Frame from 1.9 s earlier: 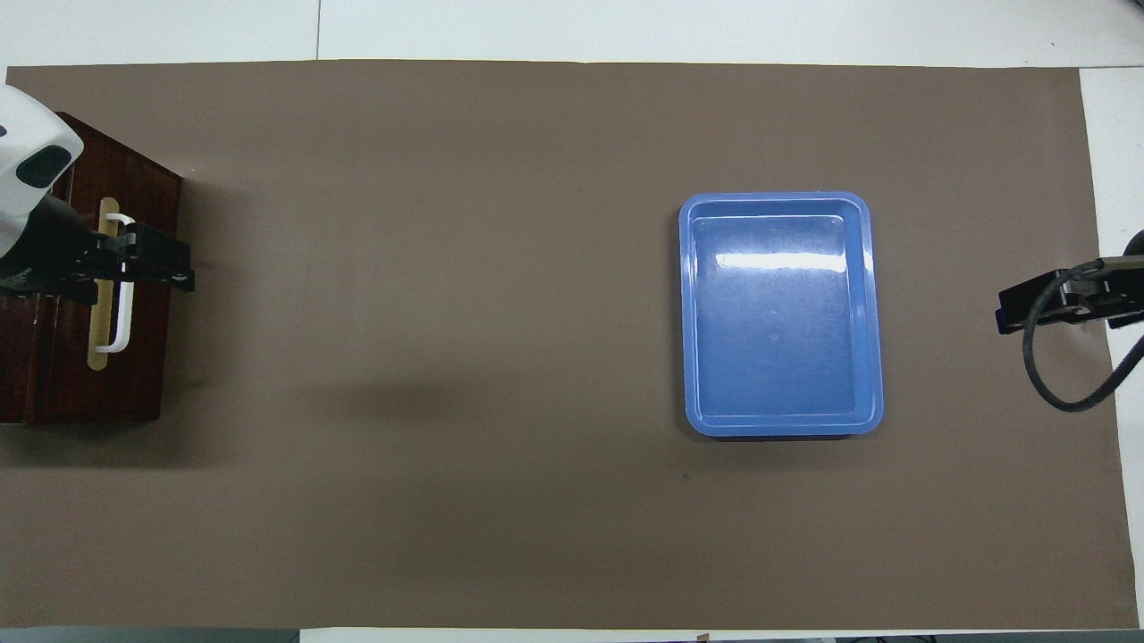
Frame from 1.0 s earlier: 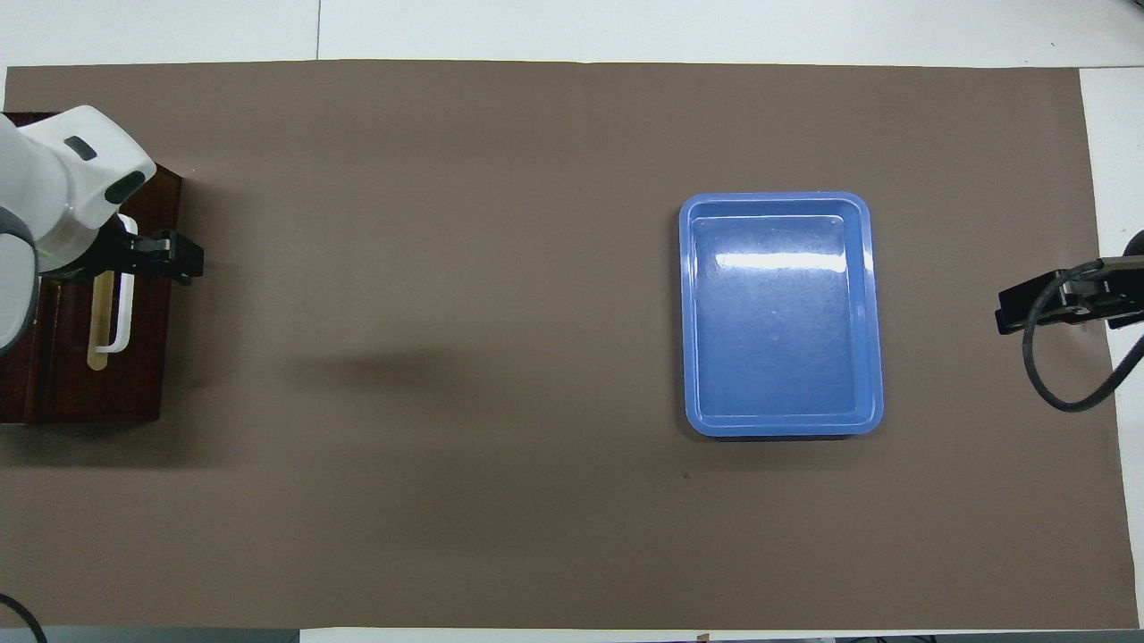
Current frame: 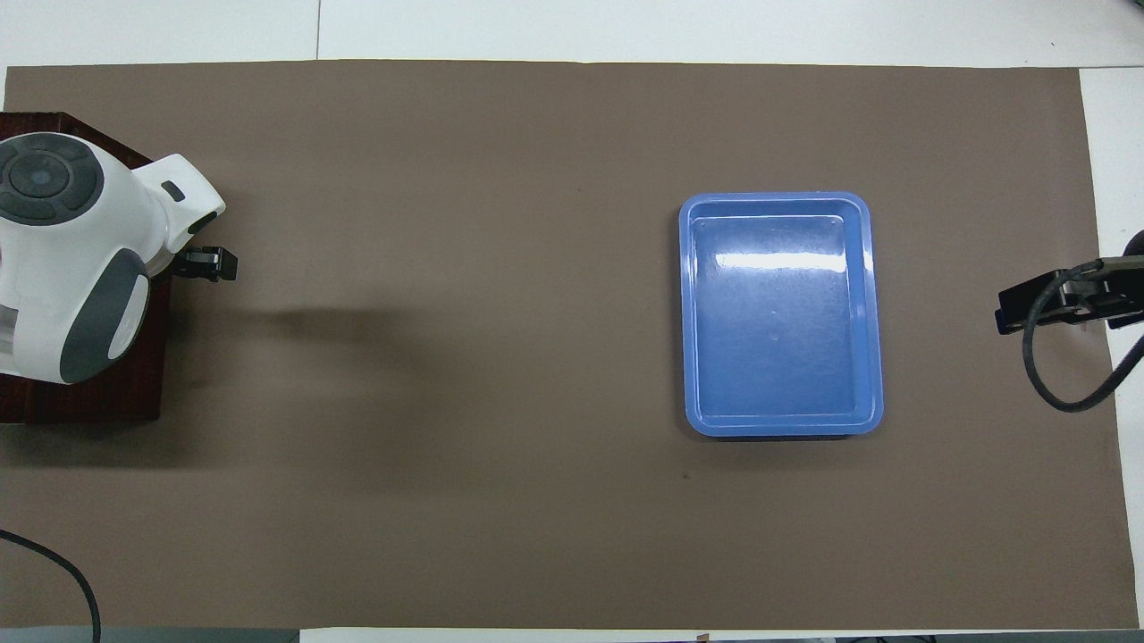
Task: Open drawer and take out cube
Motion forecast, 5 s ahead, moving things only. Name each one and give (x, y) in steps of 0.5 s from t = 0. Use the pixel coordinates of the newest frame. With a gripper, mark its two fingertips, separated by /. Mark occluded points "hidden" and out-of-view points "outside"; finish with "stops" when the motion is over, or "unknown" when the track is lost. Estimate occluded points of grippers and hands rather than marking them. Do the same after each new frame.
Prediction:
wooden drawer with white handle: (57, 279) (57, 279) (67, 279) (100, 279) (125, 279) stops
robot's left gripper: (211, 272)/(128, 265) (189, 270)/(105, 260) (205, 268)/(124, 257) (266, 270)/(189, 255) (289, 278)/(214, 263) (286, 248)/(199, 244) (200, 227)/(121, 278) (108, 225)/(57, 296) (117, 241)/(76, 311) (106, 247)/(71, 317) (113, 253)/(79, 321)

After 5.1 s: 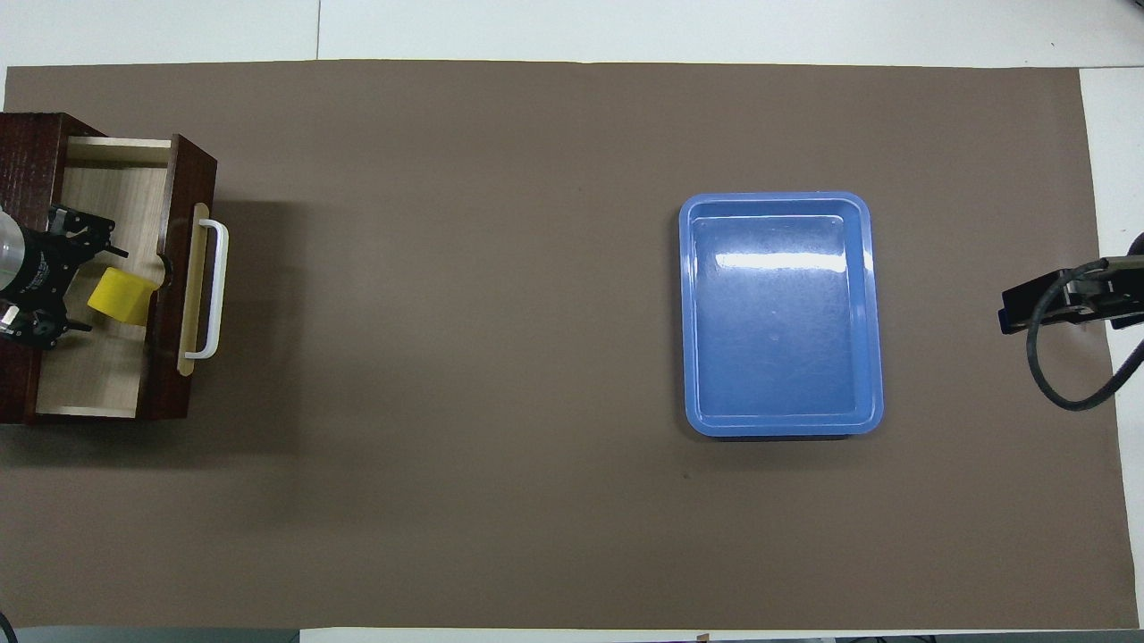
yellow cube: (121, 296) (121, 296) (118, 294) (91, 258) (235, 255) (400, 280) (431, 275) (431, 273) stops
robot's left gripper: (115, 254)/(81, 322) (119, 265)/(93, 318) (112, 267)/(93, 306) (51, 230)/(30, 277) (234, 225)/(228, 274) (380, 259)/(380, 305) (406, 255)/(407, 300) (406, 253)/(408, 299) stops
robot's right gripper: (1114, 318)/(1010, 322) (1114, 318)/(1010, 322) (1114, 318)/(1010, 322) (1104, 321)/(1002, 325) (977, 352)/(899, 313) (777, 341)/(732, 273) (656, 355)/(629, 284) (550, 327)/(538, 254) (486, 323)/(478, 245) (456, 324)/(451, 246) (452, 325)/(447, 249)

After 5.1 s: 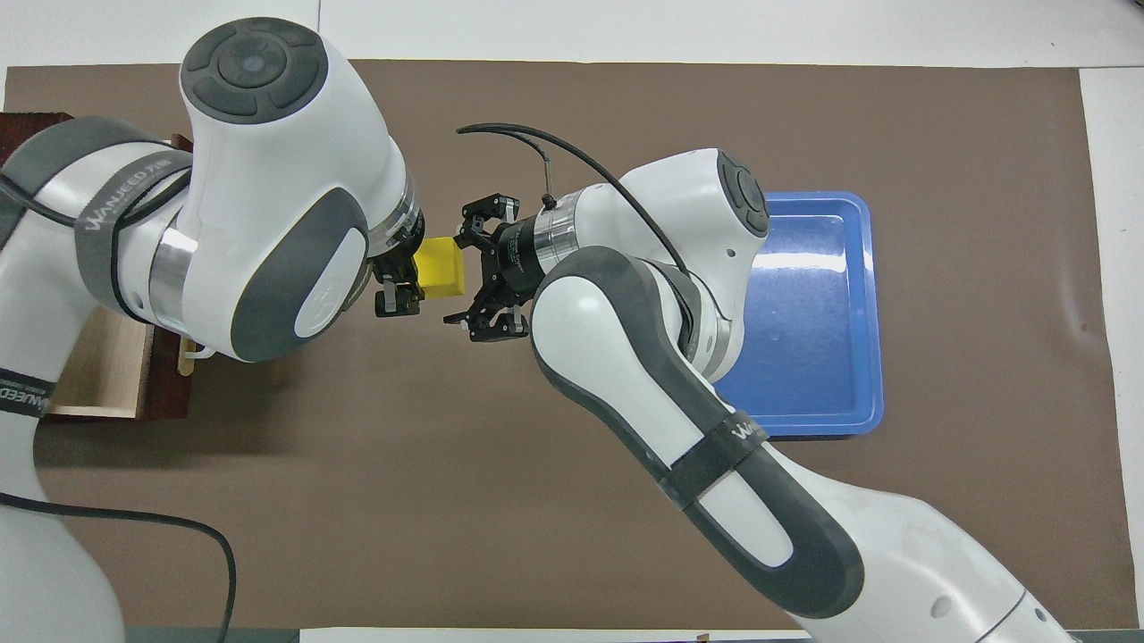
wooden drawer with white handle: (129, 279) (129, 279) (129, 279) (129, 279) (115, 279) (80, 279) (54, 279) stops
yellow cube: (438, 268) (441, 270) (450, 265) (540, 222) (668, 194) (722, 232) (722, 258) (723, 300) (730, 341) (732, 356) (730, 366)
robot's left gripper: (411, 248)/(413, 293) (416, 251)/(417, 296) (402, 224)/(404, 302) (311, 239)/(301, 310) (196, 229)/(176, 300) (120, 221)/(97, 292) (89, 216)/(63, 287) (196, 155)/(171, 236) (257, 199)/(184, 260) (173, 251)/(75, 270) (175, 292)/(83, 297)
robot's right gripper: (452, 320)/(447, 249) (454, 299)/(451, 253) (454, 303)/(452, 257) (535, 248)/(536, 204) (701, 218)/(701, 178) (728, 256)/(725, 219) (727, 273)/(722, 237) (727, 321)/(720, 284) (736, 367)/(728, 330) (737, 377)/(729, 340) (736, 385)/(728, 347)

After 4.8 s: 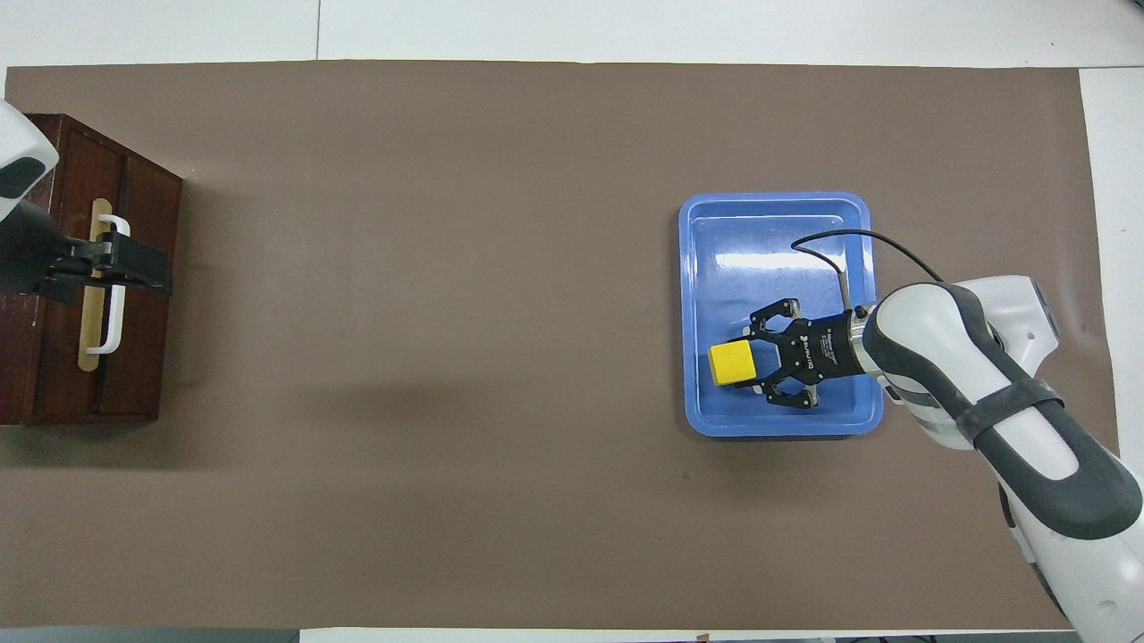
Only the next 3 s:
robot's left gripper: (162, 285)/(69, 290) (198, 297)/(105, 300) (212, 304)/(119, 304) (204, 302)/(111, 304) (195, 301)/(102, 304) stops
robot's right gripper: (736, 382)/(729, 345) (744, 396)/(732, 334) (753, 370)/(740, 304) (860, 320)/(816, 254) (990, 278)/(907, 259) (1094, 306)/(992, 308) (1097, 325)/(995, 327)

